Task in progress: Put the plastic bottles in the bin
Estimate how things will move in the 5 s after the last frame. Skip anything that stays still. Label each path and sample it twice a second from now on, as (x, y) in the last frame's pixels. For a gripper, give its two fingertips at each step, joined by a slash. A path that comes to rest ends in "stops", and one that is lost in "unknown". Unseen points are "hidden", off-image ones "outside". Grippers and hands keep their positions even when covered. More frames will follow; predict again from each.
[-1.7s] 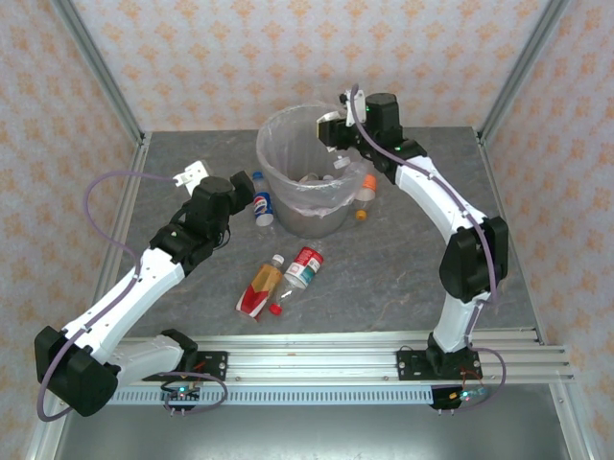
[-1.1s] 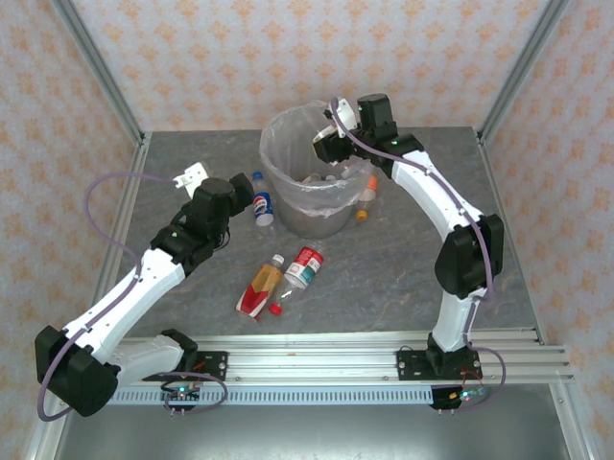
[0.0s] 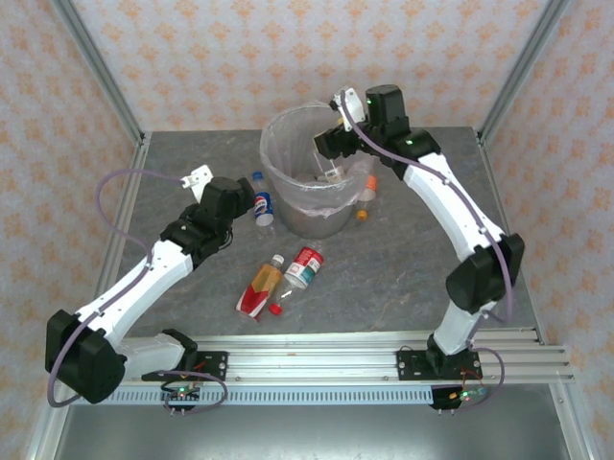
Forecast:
blue-label bottle with blue cap: (263, 204) (263, 204) (263, 204) (263, 204) (263, 204) (261, 204) (254, 206) (250, 205) (248, 204) (245, 194) (241, 184)
robot's left gripper: (207, 203)/(240, 185) (212, 209)/(245, 192) (223, 214)/(255, 199) (236, 218)/(269, 209) (242, 224)/(271, 212) (245, 223)/(272, 211) (239, 224)/(266, 217) (239, 224)/(264, 219) (243, 223)/(259, 220) (244, 221)/(259, 218) (238, 203)/(253, 200)
robot's right gripper: (317, 139)/(338, 124) (342, 132)/(373, 120) (382, 160)/(421, 161) (409, 173)/(446, 185) (417, 170)/(454, 185) (417, 171)/(453, 187) (416, 172)/(451, 187) (413, 172)/(449, 187) stops

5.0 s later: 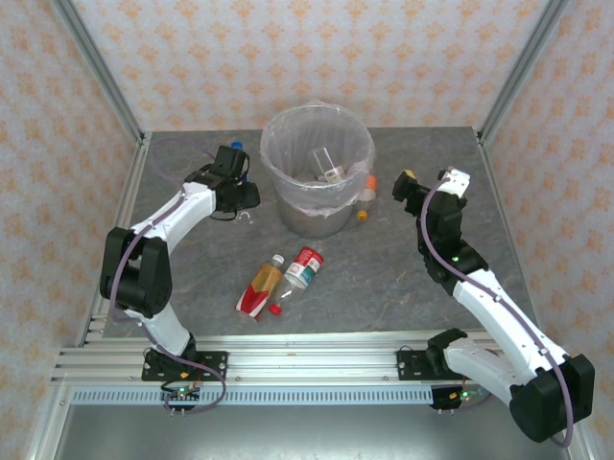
blue-label bottle with blue cap: (241, 184) (242, 160) (244, 137) (253, 115) (290, 110) (325, 108) (334, 134) (344, 161) (340, 165) stops
robot's left gripper: (238, 202)/(253, 199) (236, 189)/(251, 185) (236, 163)/(252, 160) (254, 138)/(271, 138) (293, 129)/(308, 134) (317, 129)/(331, 134) (316, 142)/(332, 145) (316, 145)/(341, 153) (310, 142)/(342, 150) (282, 140)/(317, 145) (209, 172)/(247, 158)
robot's right gripper: (411, 173)/(446, 188) (410, 173)/(445, 187) (398, 174)/(433, 185) (397, 176)/(432, 186) (399, 175)/(434, 186) (402, 175)/(437, 185) (401, 176)/(436, 186) (401, 176)/(437, 186) (399, 180)/(434, 190) (405, 186)/(432, 203) (387, 178)/(412, 194)

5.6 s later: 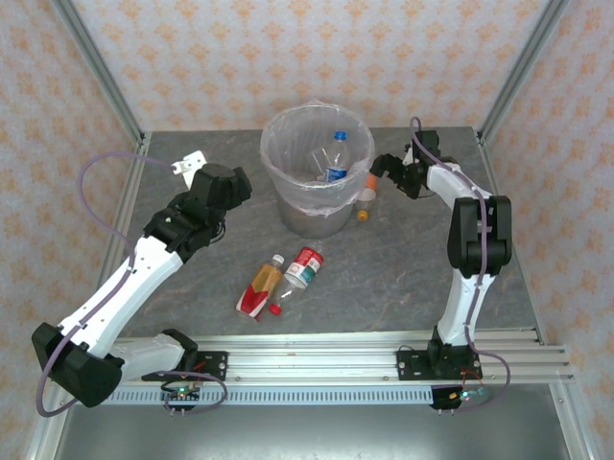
orange-label bottle with orange cap: (366, 186) (366, 186) (370, 184) (376, 184) (377, 184) (381, 187) (391, 186) (401, 175) (407, 157) (404, 133) (391, 106)
robot's right gripper: (374, 172)/(398, 187) (357, 168)/(381, 181) (358, 168)/(380, 177) (369, 171)/(393, 179) (372, 170)/(388, 176) (376, 172)/(392, 178) (393, 168)/(410, 176) (406, 146)/(423, 154) (410, 127)/(426, 135) (406, 104)/(419, 112) (398, 68)/(408, 79)

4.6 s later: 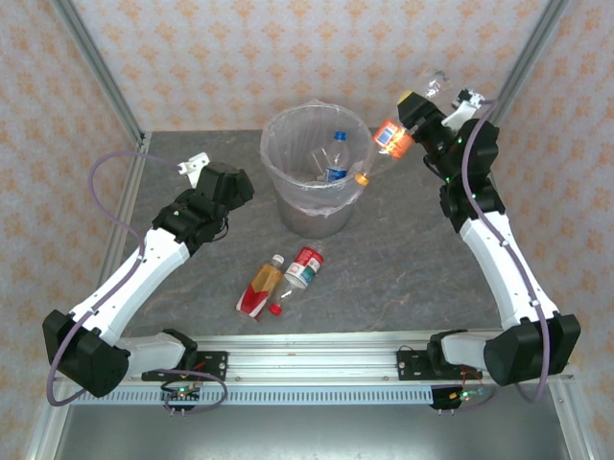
orange-label bottle with orange cap: (403, 127) (388, 101) (341, 90) (320, 101) (313, 136) (314, 149) stops
robot's left gripper: (202, 195)/(237, 179) (202, 196)/(237, 179) (203, 196)/(238, 179) (197, 200)/(232, 182) (195, 202)/(230, 185) (195, 202)/(230, 185) (197, 203)/(231, 185) (214, 207)/(250, 196) (223, 236)/(260, 234) (232, 275)/(269, 277) (238, 294)/(270, 299)
robot's right gripper: (405, 94)/(417, 104) (392, 66)/(402, 78) (330, 54)/(348, 62) (302, 82)/(322, 78) (293, 110)/(311, 102) (294, 130)/(324, 112) (296, 128)/(328, 113) (311, 123)/(345, 112) (351, 139)/(390, 136) (408, 165)/(444, 178) (417, 165)/(451, 181)

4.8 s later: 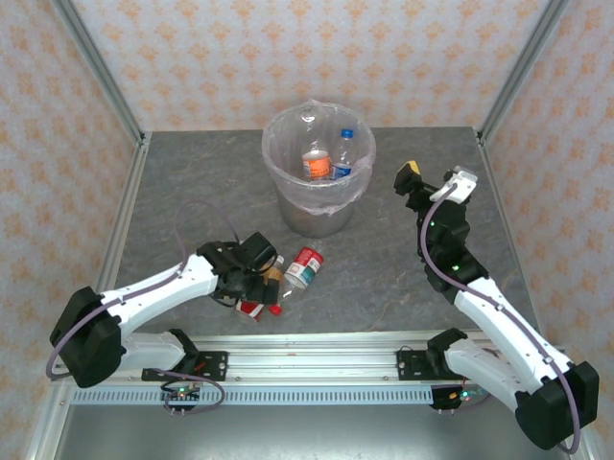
gold and red bottle with white cap: (260, 288) (261, 285) (262, 281) (259, 265) (250, 235) (237, 194) (246, 148) (291, 120) hidden hidden hidden
robot's left gripper: (234, 292)/(269, 296) (242, 294)/(268, 299) (248, 286)/(270, 290) (250, 273)/(270, 275) (241, 243)/(262, 243) (226, 204)/(248, 202) (237, 155)/(261, 152) (288, 125)/(310, 126) (307, 141)/(334, 145) (295, 146)/(332, 151) (296, 181)/(330, 191)
robot's right gripper: (415, 163)/(450, 179) (417, 165)/(451, 182) (412, 169)/(446, 185) (410, 172)/(444, 187) (408, 176)/(442, 190) (409, 171)/(441, 187) (413, 172)/(444, 188) (415, 175)/(446, 191) (415, 177)/(446, 194) (412, 180)/(444, 196) (405, 181)/(436, 197)

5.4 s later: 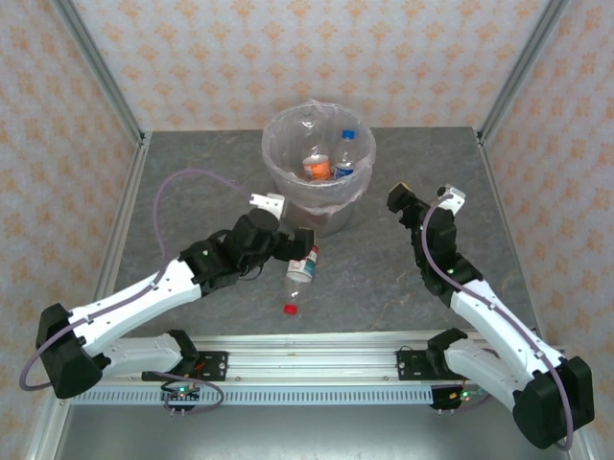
red-label water bottle with red cap: (300, 271) (300, 271) (301, 271) (301, 271) (301, 271) (290, 268) (278, 259) (263, 236) (241, 207) (258, 170) (278, 138)
robot's left gripper: (273, 223)/(309, 231) (272, 250)/(306, 253) (276, 265)/(310, 268) (281, 267)/(312, 273) (288, 268)/(309, 273) (276, 270)/(297, 273) (269, 254)/(291, 255) (247, 244)/(269, 243) (225, 211)/(248, 207) (227, 166)/(251, 161) (276, 127)/(300, 127)
robot's right gripper: (404, 186)/(433, 203) (398, 200)/(428, 217) (399, 201)/(428, 218) (402, 202)/(431, 220) (393, 201)/(422, 216) (381, 198)/(409, 208) (390, 194)/(419, 207) (390, 196)/(419, 210) (385, 195)/(414, 208) (382, 193)/(410, 204) (387, 190)/(414, 202)

